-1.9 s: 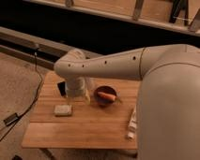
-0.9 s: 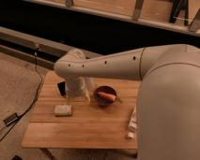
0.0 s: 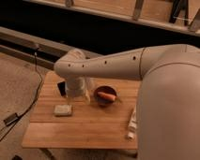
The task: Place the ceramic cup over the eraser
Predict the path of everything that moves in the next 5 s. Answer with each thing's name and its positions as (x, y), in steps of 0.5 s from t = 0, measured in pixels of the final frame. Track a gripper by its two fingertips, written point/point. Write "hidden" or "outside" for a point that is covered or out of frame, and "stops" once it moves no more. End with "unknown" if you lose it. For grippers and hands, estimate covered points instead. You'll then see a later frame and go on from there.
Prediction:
white ceramic cup: (88, 82) hidden (88, 82) (88, 82) (88, 82) (88, 82) (88, 82) (88, 81) (88, 81) (85, 79) (81, 77)
robot's right gripper: (70, 105)/(89, 103) (74, 101)/(93, 98) (82, 94)/(99, 92) (82, 89)/(99, 86) (83, 85)/(98, 81) (81, 82)/(95, 78) (81, 80)/(95, 76) (83, 80)/(93, 77) (86, 78)/(88, 78) (86, 77)/(87, 76) (81, 74)/(82, 73)

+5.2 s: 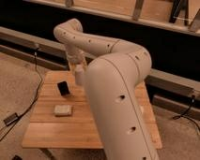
white ceramic cup: (80, 76) (74, 75) (67, 74) (63, 75) (62, 78) (63, 81) (64, 84) (64, 87) (65, 89) stops
robot's right gripper: (79, 73)/(80, 72) (72, 69)/(73, 68) (66, 69)/(67, 69) (62, 71)/(63, 71) (60, 74)/(61, 73) (62, 77)/(63, 76) (62, 80)/(63, 80) (62, 84)/(64, 84) (58, 89)/(68, 83) (56, 90)/(69, 82) (57, 90)/(69, 82)

